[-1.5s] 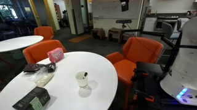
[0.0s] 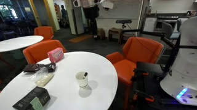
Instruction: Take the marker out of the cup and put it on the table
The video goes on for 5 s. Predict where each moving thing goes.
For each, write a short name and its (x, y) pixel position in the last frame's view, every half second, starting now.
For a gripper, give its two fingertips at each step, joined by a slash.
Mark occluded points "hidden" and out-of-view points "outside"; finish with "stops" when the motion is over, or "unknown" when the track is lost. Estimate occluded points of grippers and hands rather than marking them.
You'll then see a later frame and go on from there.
marker with black cap: (83, 79) (83, 79) (83, 79) (83, 79) (83, 79) (83, 79) (83, 79) (83, 79) (83, 78) (83, 77) (83, 68)
gripper: (95, 34)/(96, 40) (89, 48)/(93, 55) (88, 56)/(93, 63) (88, 58)/(93, 65) (85, 66)/(87, 71) (81, 72)/(82, 74) (81, 74)/(81, 77) (83, 75)/(84, 78) (85, 76)/(85, 78) (84, 75)/(85, 76) (84, 64)/(85, 66)

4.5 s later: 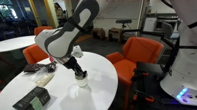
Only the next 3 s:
marker with black cap: (83, 77) (83, 68) (90, 63) (93, 67) (96, 70) (98, 73) (100, 73)
gripper: (84, 75)/(85, 77) (84, 65)/(85, 67) (90, 59)/(92, 59) (92, 64)/(94, 63) (96, 69)/(98, 68) (95, 70)/(98, 68) (84, 64)/(93, 62)

